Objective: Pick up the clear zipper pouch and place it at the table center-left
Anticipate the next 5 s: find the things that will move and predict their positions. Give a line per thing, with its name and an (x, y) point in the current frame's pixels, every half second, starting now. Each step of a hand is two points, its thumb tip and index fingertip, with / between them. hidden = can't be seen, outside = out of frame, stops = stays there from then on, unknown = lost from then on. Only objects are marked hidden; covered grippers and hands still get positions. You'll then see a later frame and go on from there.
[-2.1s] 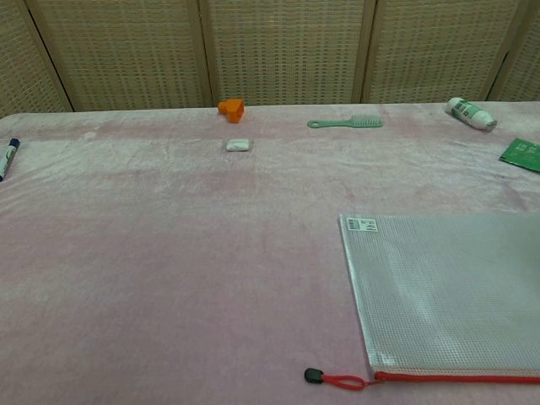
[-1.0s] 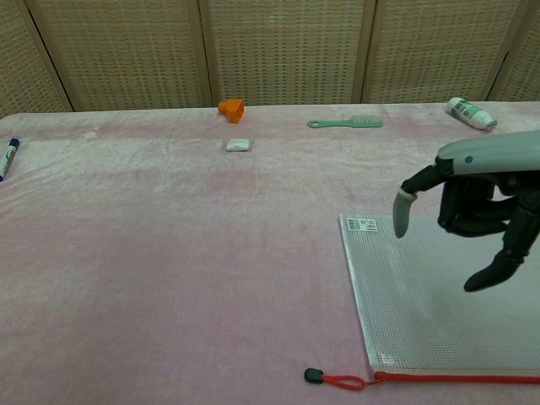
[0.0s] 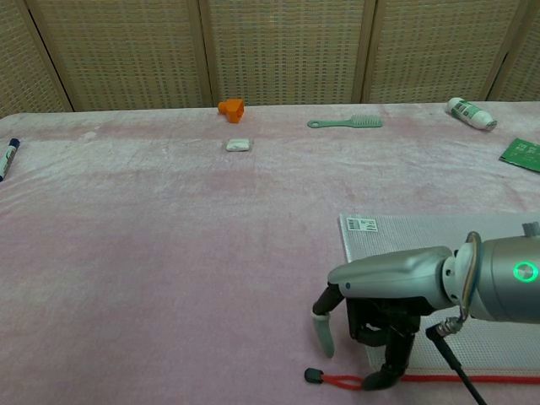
clear mesh pouch with red zipper: (491, 290) (491, 290) (491, 290) (491, 290) (491, 290) (491, 290) (485, 286) (469, 277) (427, 261) (389, 256) (389, 255)
right robot hand: (363, 386)/(330, 355) (359, 398)/(329, 371) (357, 403)/(330, 380) (351, 399)/(329, 377) (347, 397)/(333, 381) (340, 389)/(334, 381) (330, 367)/(326, 360) (309, 315)/(306, 309) (256, 202)/(254, 196) (219, 138)/(220, 130) (235, 126)/(236, 117)

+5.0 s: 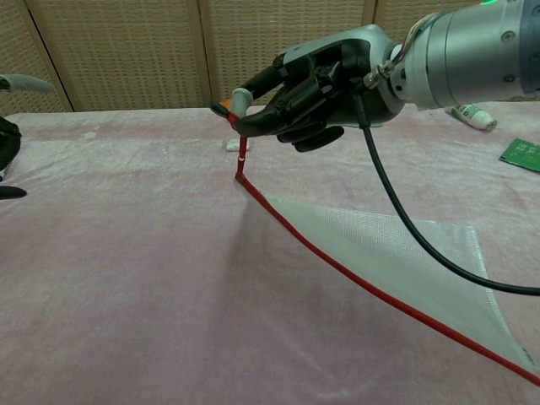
clear mesh pouch with red zipper: (389, 255) (385, 249) (384, 246) (381, 242) (372, 230) (351, 196) (316, 159) (287, 131) (275, 120) (260, 101) (249, 83)
left robot hand: (25, 193)/(53, 89) (167, 206)/(191, 152) (227, 198)/(246, 148) (250, 187)/(263, 147) (255, 159)/(255, 142) (253, 130)/(251, 115) (245, 101)/(243, 88) (236, 75)/(235, 63) (234, 45)/(233, 33) (229, 22)/(228, 10) outside
right robot hand: (235, 126)/(236, 117) (247, 106)/(249, 99) (253, 101)/(255, 93) (256, 98)/(258, 90) (263, 94)/(265, 85) (274, 108)/(274, 100) (276, 124)/(275, 114) (280, 132)/(279, 122) (288, 132)/(289, 123) (301, 138)/(301, 130) (333, 155)/(332, 147)

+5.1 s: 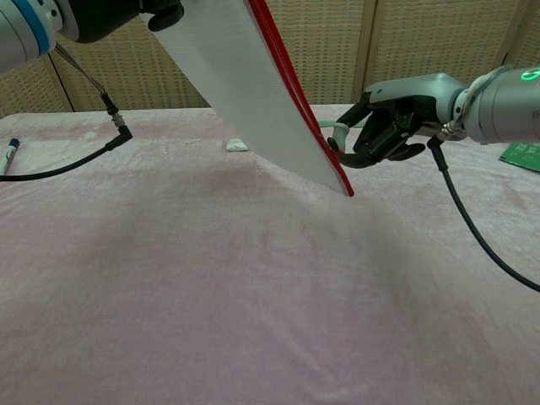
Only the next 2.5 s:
clear mesh pouch with red zipper: (247, 79) (241, 64) (238, 60) (219, 80) (176, 197) (166, 225)
right robot hand: (339, 158)/(338, 150) (375, 175)/(373, 168) (387, 181)/(386, 174) (404, 195)/(374, 141) (453, 167)/(415, 83) outside

